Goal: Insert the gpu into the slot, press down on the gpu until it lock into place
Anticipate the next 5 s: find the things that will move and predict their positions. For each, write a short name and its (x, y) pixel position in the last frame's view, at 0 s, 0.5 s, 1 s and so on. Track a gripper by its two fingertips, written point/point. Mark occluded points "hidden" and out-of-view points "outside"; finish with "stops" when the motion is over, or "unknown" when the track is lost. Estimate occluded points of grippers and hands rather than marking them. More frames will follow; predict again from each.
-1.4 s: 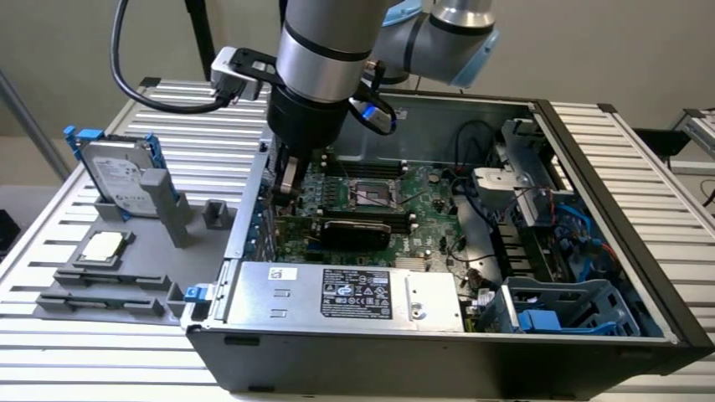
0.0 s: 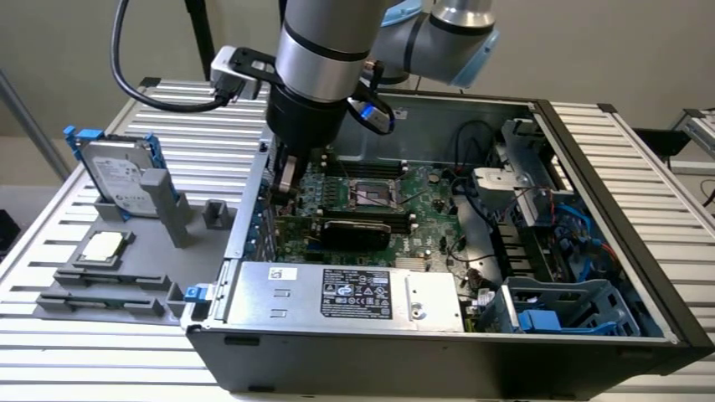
gripper: (281, 198)/(281, 198) (280, 198)/(280, 198) (280, 198)/(280, 198) (279, 197)/(279, 197) (279, 197)/(279, 198) (279, 198)/(279, 198) (279, 198)/(279, 198) (280, 197)/(280, 197) (287, 197)/(287, 197) (299, 198)/(299, 198) (312, 199)/(312, 200)

